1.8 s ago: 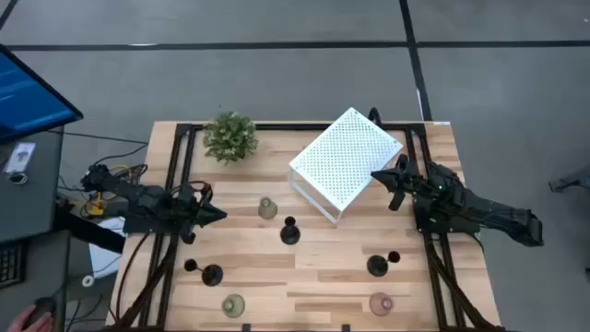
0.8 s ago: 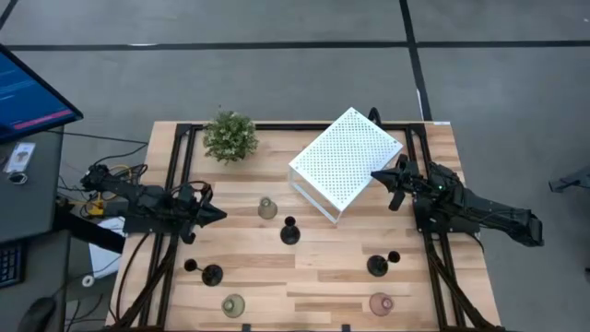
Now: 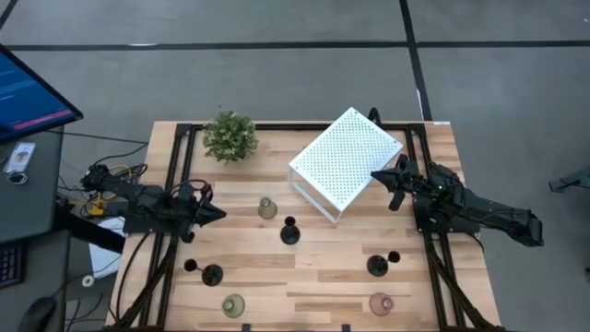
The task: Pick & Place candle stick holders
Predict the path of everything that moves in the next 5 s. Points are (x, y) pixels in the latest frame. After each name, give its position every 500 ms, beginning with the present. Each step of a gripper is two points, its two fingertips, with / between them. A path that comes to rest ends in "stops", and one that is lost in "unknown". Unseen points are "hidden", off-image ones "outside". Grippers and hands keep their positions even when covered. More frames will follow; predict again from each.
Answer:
robot's left gripper: (227, 215)/(226, 216) (226, 211)/(226, 212) (213, 191)/(213, 192) (227, 190)/(226, 191) (243, 186)/(241, 192) (243, 161)/(246, 172) (250, 168)/(256, 176) (259, 184)/(264, 188) (260, 189)/(262, 191) (261, 195)/(261, 195) (263, 199)/(263, 200)
robot's right gripper: (371, 173)/(371, 173) (371, 173)/(371, 173) (371, 173)/(371, 173) (372, 170)/(372, 170) (408, 163)/(407, 162) (422, 143)/(417, 135) (386, 155)/(384, 145) (392, 176)/(390, 170) (401, 173)/(403, 172) (400, 184)/(400, 184) (400, 187)/(400, 187)

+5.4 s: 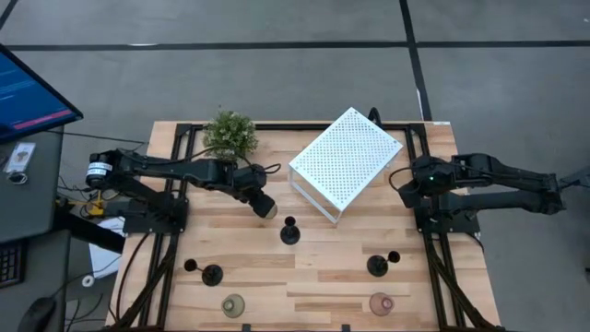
green glass candle holder: (267, 208) (267, 208) (267, 208) (267, 208) (267, 208) (267, 208) (267, 208) (268, 210) (268, 210) (266, 203) (262, 193)
robot's left gripper: (264, 199)/(264, 199) (266, 199)/(266, 199) (269, 197)/(270, 197) (269, 197)/(269, 197) (272, 195)/(273, 196) (274, 194)/(277, 200) (263, 185)/(267, 192) (265, 198)/(268, 205) (267, 205)/(268, 208) (266, 200)/(266, 202) (257, 189)/(258, 190)
robot's right gripper: (403, 190)/(403, 190) (403, 178)/(403, 178) (391, 189)/(391, 189) (381, 217)/(381, 217) (374, 220)/(374, 220) stops

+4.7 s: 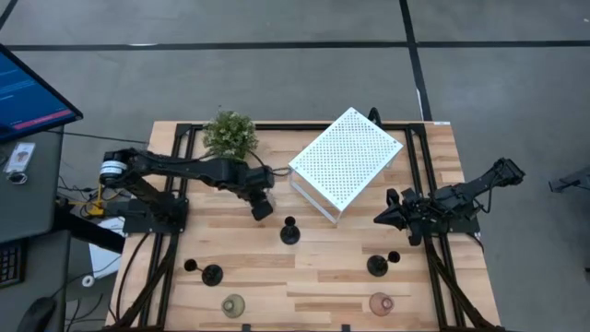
green glass candle holder: (265, 199) (260, 189) (263, 177) (240, 194) (206, 196) (211, 196) (277, 165) (310, 109) (315, 82) (323, 85) (332, 111)
robot's left gripper: (262, 194)/(263, 196) (253, 183)/(253, 185) (249, 171)/(249, 172) (226, 183)/(224, 184) (186, 182)/(182, 184) (192, 187)/(189, 188) (270, 156)/(269, 157) (298, 105)/(298, 106) (301, 77)/(302, 78) (313, 81)/(314, 82) (321, 110)/(322, 111)

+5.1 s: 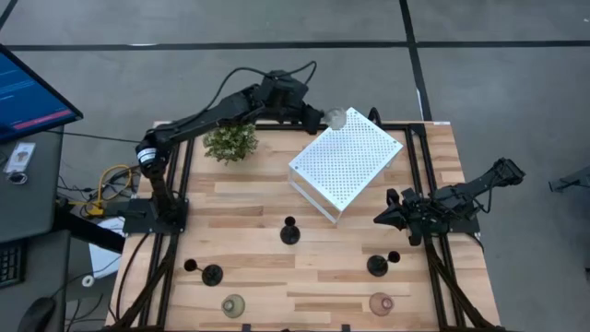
green glass candle holder: (334, 117) (338, 122) (335, 130) (331, 138) (331, 146) stops
robot's left gripper: (321, 113)/(322, 114) (327, 118)/(329, 118) (327, 130)/(328, 131) (323, 135)/(324, 136) (321, 141)/(323, 142) (322, 144)/(324, 145) (323, 143)/(325, 146) (323, 139)/(328, 146) (324, 132)/(329, 138) (310, 147)/(311, 147) (327, 160)/(327, 160)

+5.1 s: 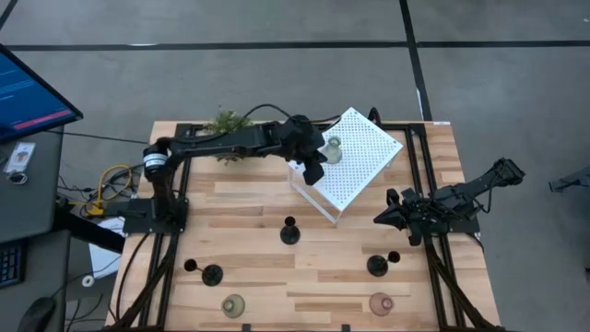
green glass candle holder: (332, 149) (334, 145) (338, 131) stops
robot's left gripper: (327, 160)/(327, 160) (332, 144)/(332, 144) (335, 142)/(335, 142) (296, 118)/(296, 118) (224, 136)/(224, 136) (228, 151)/(228, 151) (229, 142)/(228, 142) (228, 139)/(227, 141) (242, 161)/(242, 161) (213, 157)/(212, 157) (221, 172)/(221, 172)
robot's right gripper: (374, 221)/(374, 221) (374, 221)/(374, 220) (374, 221)/(374, 221) (374, 221)/(374, 220) (373, 209)/(373, 209) (377, 204)/(377, 204) (426, 127)/(425, 124) (436, 66)/(455, 61) (416, 45)/(438, 39) (347, 88)/(358, 77) (353, 98)/(363, 90)

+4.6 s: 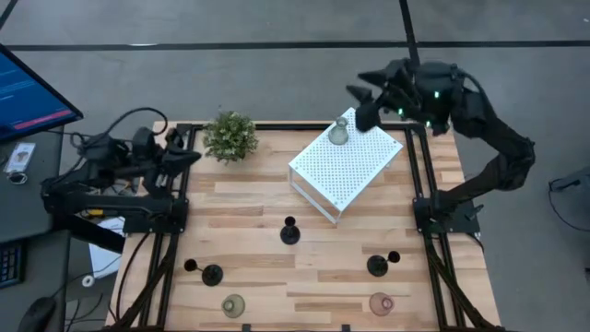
robot's left gripper: (210, 157)/(210, 158) (225, 176)/(225, 176) stops
robot's right gripper: (347, 87)/(357, 76) (350, 101)/(360, 93) (342, 115)/(350, 107) (341, 121)/(348, 112) (341, 122)/(347, 114) (345, 127)/(348, 122) (342, 106)/(351, 96) (340, 112)/(349, 101) (339, 118)/(347, 108) (341, 123)/(346, 117) (348, 119)/(349, 118)

